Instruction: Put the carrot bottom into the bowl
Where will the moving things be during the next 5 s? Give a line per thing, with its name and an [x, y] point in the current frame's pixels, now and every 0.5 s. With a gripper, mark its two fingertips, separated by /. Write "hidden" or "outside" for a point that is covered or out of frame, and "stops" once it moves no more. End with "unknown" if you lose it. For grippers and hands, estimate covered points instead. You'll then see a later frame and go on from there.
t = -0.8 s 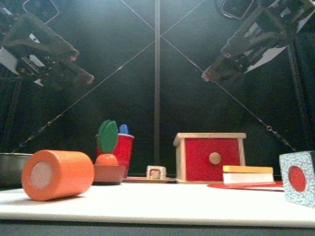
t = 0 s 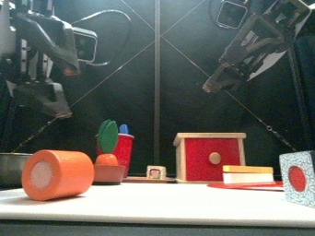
orange cylindrical carrot piece: [58, 175] [58, 175] [59, 175] [60, 175] [57, 175] [52, 138] [46, 99] [42, 143] [36, 157] hidden hidden
left gripper: [73, 73]/[65, 116] [76, 119]/[52, 149] [85, 152]/[49, 171] [92, 161]/[54, 175] [87, 165]/[54, 176] [75, 129]/[54, 147] [60, 90]/[52, 114] [54, 136]/[45, 150] [48, 153]/[39, 164] [57, 141]/[50, 154] [67, 125]/[62, 139]
right gripper: [222, 63]/[206, 90] [224, 81]/[208, 104] [229, 93]/[210, 114] [232, 95]/[211, 116] [232, 95]/[212, 116] [232, 95]/[212, 116] [232, 95]/[213, 116] [232, 96]/[213, 117] stops

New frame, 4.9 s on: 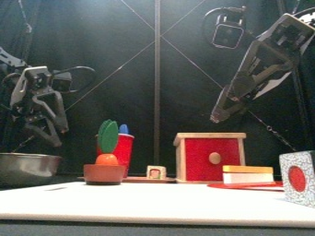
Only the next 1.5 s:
left gripper: [64, 132]/[58, 145] [78, 98]/[79, 115] [92, 64]/[99, 84] [102, 38]/[116, 60]
right gripper: [232, 98]/[214, 121] [231, 88]/[213, 112] [229, 78]/[213, 103] [228, 69]/[212, 97]

